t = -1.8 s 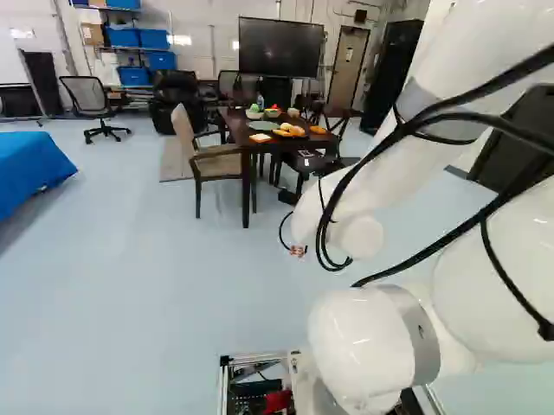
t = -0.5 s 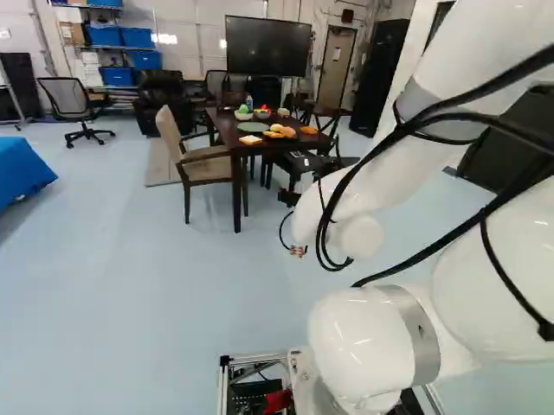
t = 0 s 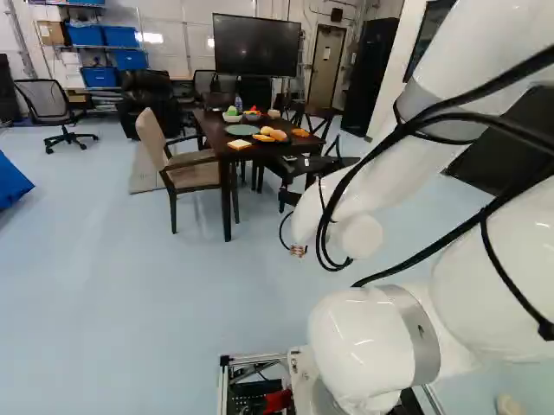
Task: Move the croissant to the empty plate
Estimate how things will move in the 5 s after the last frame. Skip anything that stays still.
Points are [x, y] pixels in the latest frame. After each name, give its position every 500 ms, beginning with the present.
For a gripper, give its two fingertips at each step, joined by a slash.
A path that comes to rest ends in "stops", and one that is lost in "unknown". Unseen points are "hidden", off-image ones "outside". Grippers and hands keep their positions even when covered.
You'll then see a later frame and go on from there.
croissant: [300, 132] [299, 136] [295, 140] [293, 144] [293, 149] [293, 154] [293, 159] [293, 166] [293, 173] [294, 181] [295, 184]

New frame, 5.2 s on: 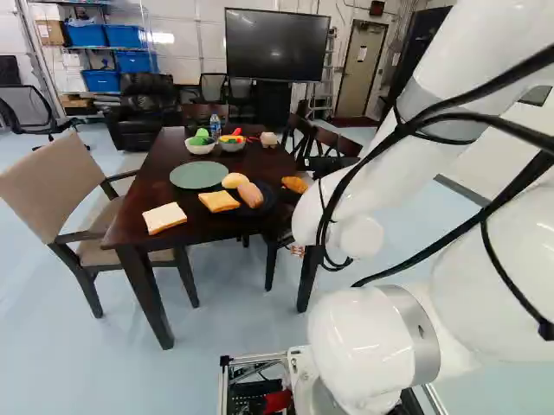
robot's right gripper: [286, 190]/[323, 190] [286, 187]/[323, 187] [290, 178]/[325, 179] [291, 176]/[325, 177] [289, 174]/[322, 175] [287, 172]/[320, 167] [288, 172]/[318, 161] [285, 169]/[314, 159] [283, 180]/[311, 169] [285, 176]/[313, 166] [288, 175]/[317, 165]

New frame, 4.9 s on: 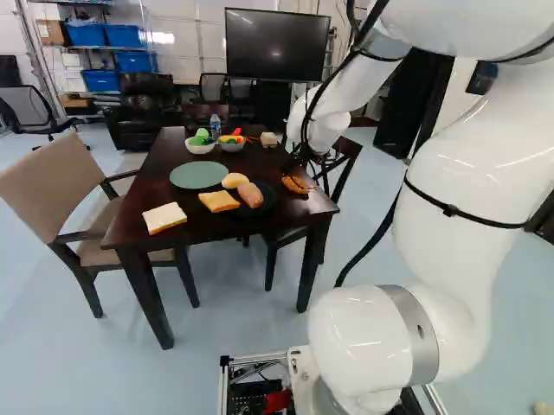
robot's right gripper: [287, 175]/[316, 165] [291, 175]/[321, 165] [298, 178]/[326, 166] [305, 181]/[331, 167] [309, 182]/[332, 166] [303, 179]/[328, 167] [298, 180]/[323, 169] [293, 182]/[319, 173] [289, 185]/[315, 176] stops

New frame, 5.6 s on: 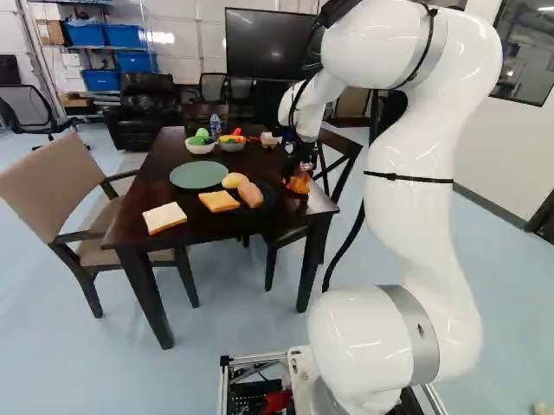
croissant: [295, 184] [295, 185] [295, 184] [293, 180] [284, 169] [271, 159] [259, 150] [247, 149] [235, 149] [222, 149] [213, 152]
robot's right gripper: [288, 188]/[307, 183] [289, 188]/[305, 184] [290, 188]/[303, 184] [289, 183]/[302, 179] [279, 173]/[292, 169] [267, 161]/[280, 157] [254, 154]/[267, 150] [241, 151]/[255, 146] [229, 151]/[242, 145] [216, 150]/[230, 144] [205, 153]/[218, 147]

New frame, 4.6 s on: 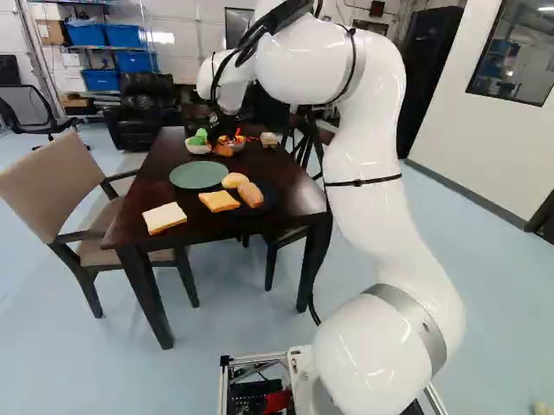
croissant: [220, 150] [212, 153] [210, 160] [206, 165] [200, 167] stops
robot's right gripper: [214, 150]/[227, 145] [204, 155]/[217, 149] [204, 163]/[217, 157] [198, 168]/[210, 162] [194, 169]/[209, 161] [189, 169]/[214, 156] [187, 163]/[213, 151] [186, 159]/[213, 147] [193, 157]/[223, 146] [205, 152]/[236, 143] [217, 147]/[249, 142]

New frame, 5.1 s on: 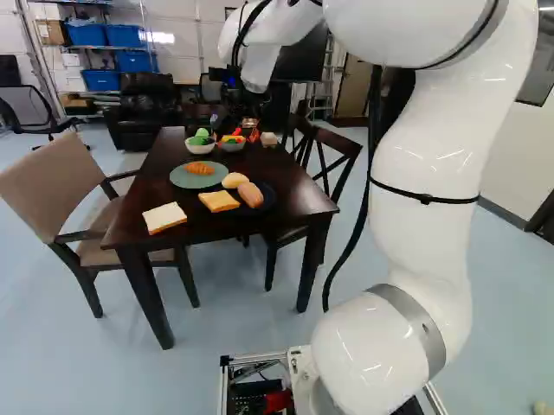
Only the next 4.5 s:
croissant: [199, 169] [199, 169] [199, 168] [201, 165] [205, 158] [209, 150] [212, 144] [215, 139] stops
robot's right gripper: [220, 147]/[252, 142] [234, 157]/[268, 152] stops

